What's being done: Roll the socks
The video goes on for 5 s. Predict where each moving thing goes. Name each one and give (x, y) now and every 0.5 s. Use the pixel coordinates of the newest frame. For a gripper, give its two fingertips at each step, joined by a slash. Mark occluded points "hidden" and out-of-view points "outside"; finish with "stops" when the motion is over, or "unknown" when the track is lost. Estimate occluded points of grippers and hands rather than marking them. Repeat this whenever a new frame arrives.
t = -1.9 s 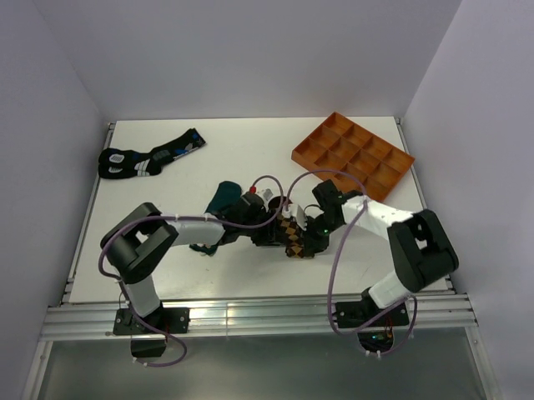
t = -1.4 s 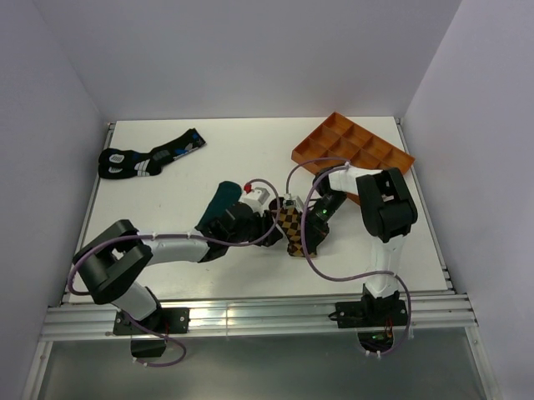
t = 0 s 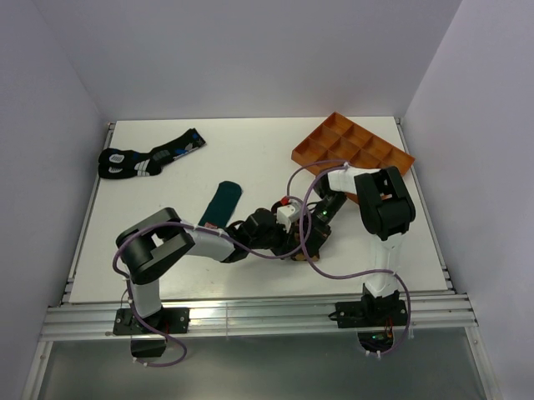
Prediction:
robot's left gripper: (301, 250)/(301, 250) (301, 252)/(301, 252) (298, 255)/(298, 255) (297, 254)/(297, 254) (298, 256)/(298, 256) (297, 256)/(300, 256) (285, 245)/(291, 245) (272, 243)/(279, 244) (285, 238)/(294, 244) (294, 242)/(301, 250) (295, 248)/(302, 255)
robot's right gripper: (310, 255)/(310, 254) (312, 244)/(318, 235) (324, 241)/(331, 229) (314, 263)/(316, 247) (310, 269)/(311, 253) (309, 264)/(310, 259) (307, 261)/(307, 257) (308, 255)/(309, 252) (307, 258)/(308, 257) stops

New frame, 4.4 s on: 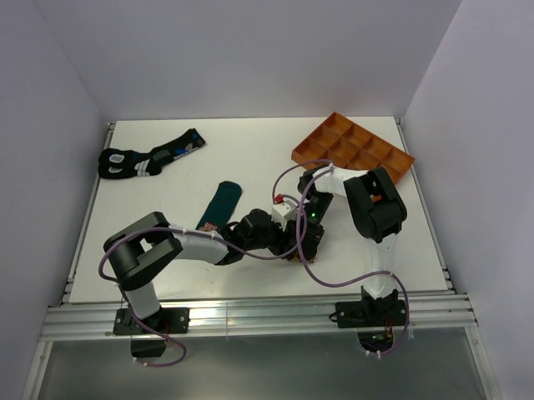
brown argyle sock: (297, 242) (297, 242) (297, 243) (295, 245) (291, 248) (289, 248) (288, 248) (287, 247) (286, 246) (287, 246) (290, 248)
robot's left gripper: (293, 240)/(301, 247) (295, 248)/(302, 255) (300, 251)/(303, 254) (297, 258)/(299, 259) (294, 260)/(296, 259) (294, 260)/(296, 259) (292, 261)/(294, 260) (284, 256)/(288, 255) (265, 247)/(270, 246) (274, 246)/(282, 250) (280, 246)/(288, 253)
robot's right gripper: (307, 259)/(308, 257) (307, 258)/(308, 257) (308, 258)/(310, 256) (307, 241)/(313, 232) (313, 253)/(316, 239) (306, 269)/(306, 250) (303, 270)/(301, 254) (297, 263)/(297, 259) stops

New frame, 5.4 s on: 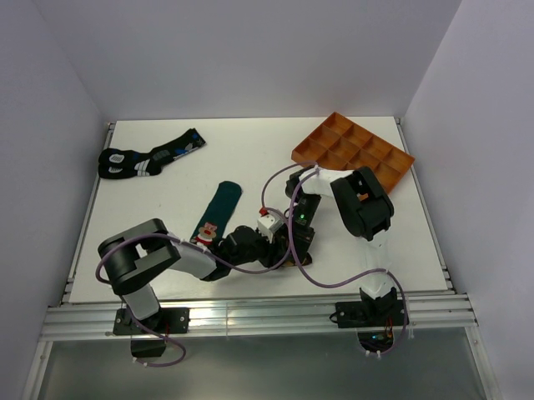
brown argyle sock: (290, 248) (291, 250) (291, 253) (290, 256) (289, 257) (287, 257) (286, 259) (283, 260) (282, 257) (281, 254) (282, 252)
robot's left gripper: (285, 250)/(292, 256) (292, 256)/(292, 256) (292, 261)/(292, 261) (288, 263)/(288, 263) (289, 265)/(289, 265) (288, 268)/(288, 268) (285, 267)/(285, 267) (269, 246)/(272, 246) (257, 250)/(259, 250) (270, 245)/(271, 245) (260, 256)/(262, 256)
robot's right gripper: (299, 262)/(300, 261) (300, 264)/(303, 261) (299, 247)/(304, 236) (312, 256)/(314, 241) (307, 276)/(303, 257) (304, 282)/(299, 264) (298, 273)/(297, 270) (293, 270)/(292, 267) (292, 268)/(292, 265) stops

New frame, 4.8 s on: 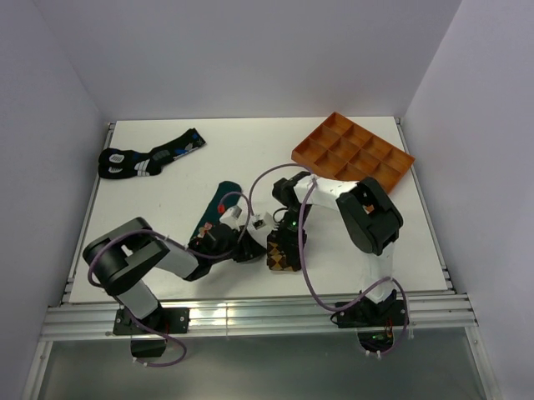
brown argyle sock: (281, 252) (283, 252) (284, 252) (286, 252) (287, 254) (290, 258) (290, 259) (290, 259) (290, 258) stops
robot's left gripper: (264, 250)/(266, 250) (265, 259)/(270, 261) (275, 247)/(284, 254) (280, 252)/(286, 257) (285, 256)/(285, 256) (288, 261)/(288, 261) (289, 261)/(289, 261) (289, 261)/(289, 261) (289, 262)/(289, 262) (284, 255)/(284, 255) (291, 252)/(291, 252)
robot's right gripper: (292, 264)/(293, 262) (292, 263)/(293, 262) (292, 262)/(293, 261) (293, 261)/(294, 260) (293, 258)/(298, 252) (285, 236)/(292, 227) (285, 243)/(291, 234) (289, 245)/(290, 244) (298, 240)/(298, 240) (300, 237)/(300, 237) (301, 231)/(302, 230)

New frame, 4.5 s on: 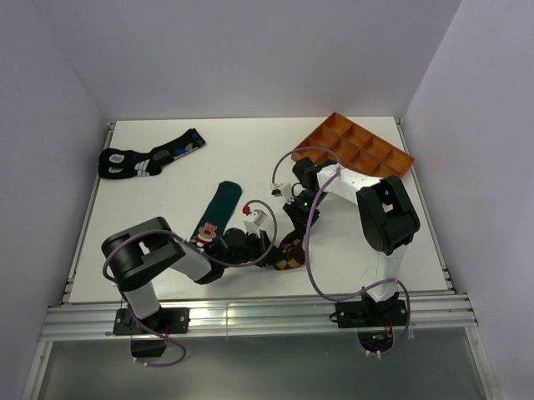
robot's left gripper: (285, 256)/(285, 256) (291, 252)/(291, 252) (292, 254)/(292, 254) (293, 255)/(293, 255) (293, 256)/(293, 256) (293, 256)/(293, 256) (292, 256)/(292, 256) (289, 255)/(290, 255) (275, 249)/(281, 247) (266, 245)/(275, 246) (276, 242)/(285, 244)
robot's right gripper: (300, 237)/(300, 237) (301, 232)/(302, 231) (306, 225)/(311, 217) (313, 263)/(314, 247) (308, 265)/(308, 246) (306, 265)/(305, 246) (302, 270)/(300, 251) (297, 262)/(296, 253) (297, 257)/(297, 249) (297, 253)/(297, 248) (296, 252)/(297, 248)

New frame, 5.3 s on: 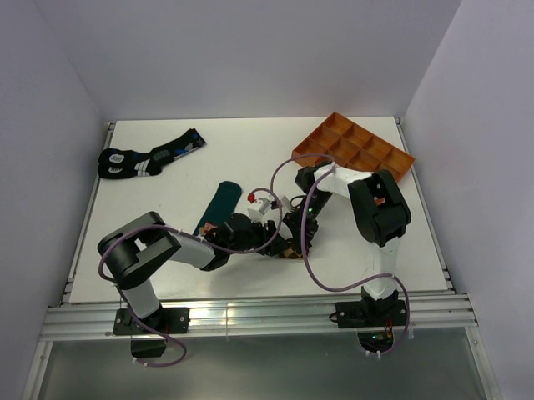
brown argyle sock: (293, 248) (296, 247) (299, 247) (302, 246) (305, 245) (310, 244) (310, 244) (311, 245) stops
robot's left gripper: (281, 242)/(290, 245) (291, 242)/(292, 242) (296, 242)/(296, 242) (296, 241)/(296, 241) (299, 239)/(299, 239) (302, 240)/(302, 240) (302, 240)/(302, 240) (302, 240)/(302, 240) stops
robot's right gripper: (298, 252)/(299, 249) (302, 253)/(304, 250) (305, 252)/(309, 248) (305, 251)/(313, 242) (309, 245)/(319, 233) (315, 245)/(324, 231) (310, 240)/(317, 226) (315, 232)/(324, 219) (327, 234)/(332, 216) (326, 249)/(328, 230) (321, 256)/(321, 236)

